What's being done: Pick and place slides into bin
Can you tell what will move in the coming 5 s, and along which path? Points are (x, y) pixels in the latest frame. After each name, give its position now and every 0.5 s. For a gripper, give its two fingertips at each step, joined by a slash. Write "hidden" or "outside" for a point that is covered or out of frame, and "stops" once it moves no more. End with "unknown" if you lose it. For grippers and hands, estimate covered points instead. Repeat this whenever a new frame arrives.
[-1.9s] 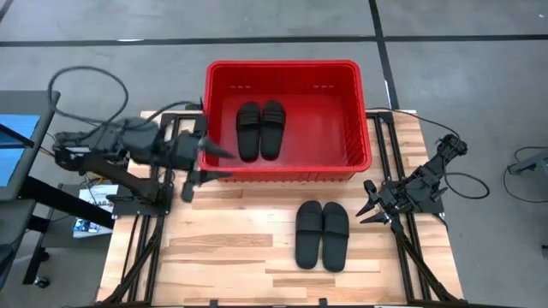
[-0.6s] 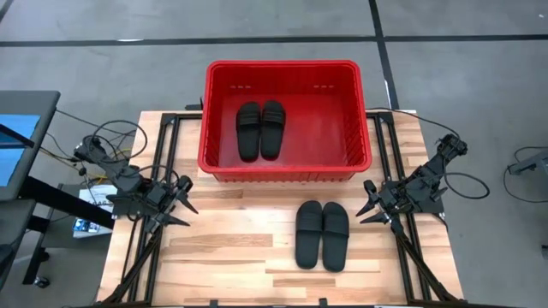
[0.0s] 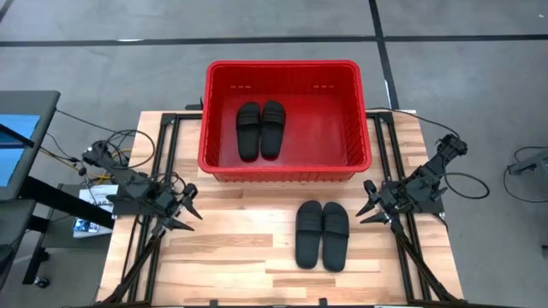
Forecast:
robot's right gripper: (359, 223)/(356, 217) (359, 223)/(356, 217) (359, 223)/(356, 217) (359, 223)/(356, 217) (360, 223)/(356, 217) (360, 219)/(356, 214) (366, 213)/(362, 209) (368, 226)/(365, 221) (351, 244)/(351, 240) (340, 260)/(341, 256) (334, 279)/(334, 274)

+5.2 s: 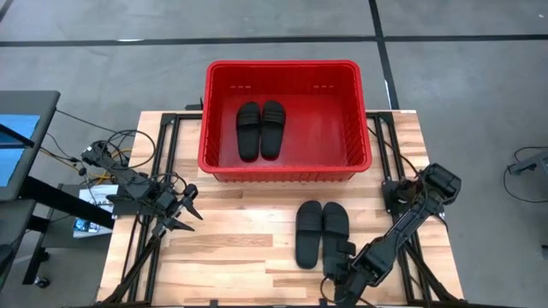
black slide sandal: (336, 237) (337, 235) (337, 235) (337, 234) (337, 234) (337, 238) (339, 247) (339, 261) (322, 253) (297, 220) (292, 147)
robot's right gripper: (333, 279)/(333, 274) (335, 278)/(335, 273) (336, 272)/(336, 266) (336, 270)/(336, 265) (335, 266)/(335, 263) (335, 267)/(335, 267) (335, 275)/(335, 275) (343, 288)/(343, 288) (339, 300)/(339, 300) (312, 253)/(312, 253) (298, 176)/(298, 176)

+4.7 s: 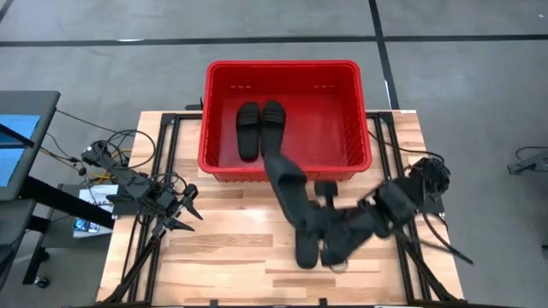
black slide sandal: (289, 190) (295, 120) (311, 87) (310, 98) (309, 109) (310, 118) (318, 123) (320, 123) stops
robot's right gripper: (302, 223)/(302, 223) (299, 144)/(299, 144) (312, 112)/(312, 112) (311, 124)/(311, 124) (312, 131)/(312, 131) (317, 135)/(317, 135) (324, 136)/(324, 136) (322, 137)/(322, 137) (320, 136)/(320, 136) (322, 144)/(322, 144) (322, 145)/(322, 143)

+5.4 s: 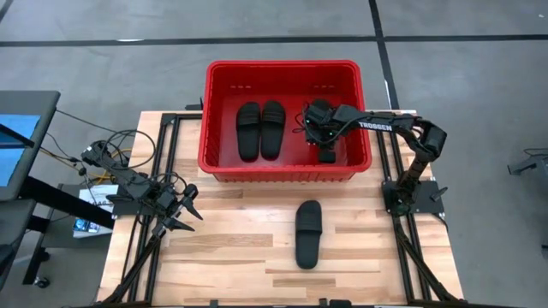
robot's right gripper: (322, 146)/(322, 143) (321, 150)/(320, 144) (321, 143)/(321, 137) (318, 112)/(319, 105) (326, 136)/(327, 127) (327, 195)/(328, 187) (324, 250)/(324, 242) (311, 276)/(312, 268) (309, 275)/(308, 268) stops

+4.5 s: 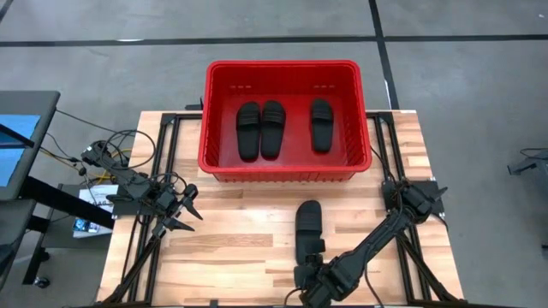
black slide sandal: (308, 234) (308, 234) (308, 235) (308, 235) (308, 235) (307, 241) (303, 249) (296, 250) (293, 235) (294, 192) (299, 138)
robot's right gripper: (307, 272)/(306, 265) (308, 273)/(307, 266) (310, 270)/(310, 264) (305, 269)/(305, 263) (305, 266)/(305, 266) (304, 272)/(304, 272) (302, 276)/(302, 276) (302, 279)/(302, 279) (302, 268)/(302, 268) (301, 224)/(301, 224) (301, 162)/(301, 162)

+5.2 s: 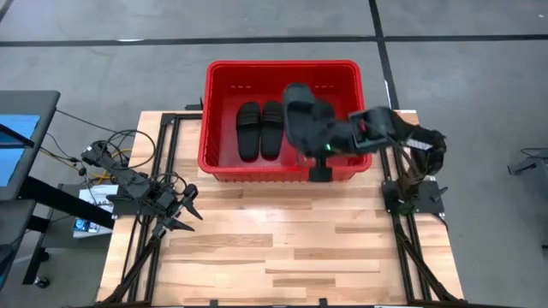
black slide sandal: (301, 116) (302, 95) (301, 98) (299, 110) (299, 115) (298, 116) (297, 121) (296, 125) stops
robot's right gripper: (301, 146)/(301, 146) (302, 114)/(302, 114) (298, 117)/(298, 117) (298, 128)/(298, 128) (298, 136)/(298, 136) (297, 134)/(297, 134) (296, 140)/(296, 140) (297, 145)/(297, 144) (298, 149)/(298, 143) (295, 139)/(294, 132) (289, 116)/(290, 108)

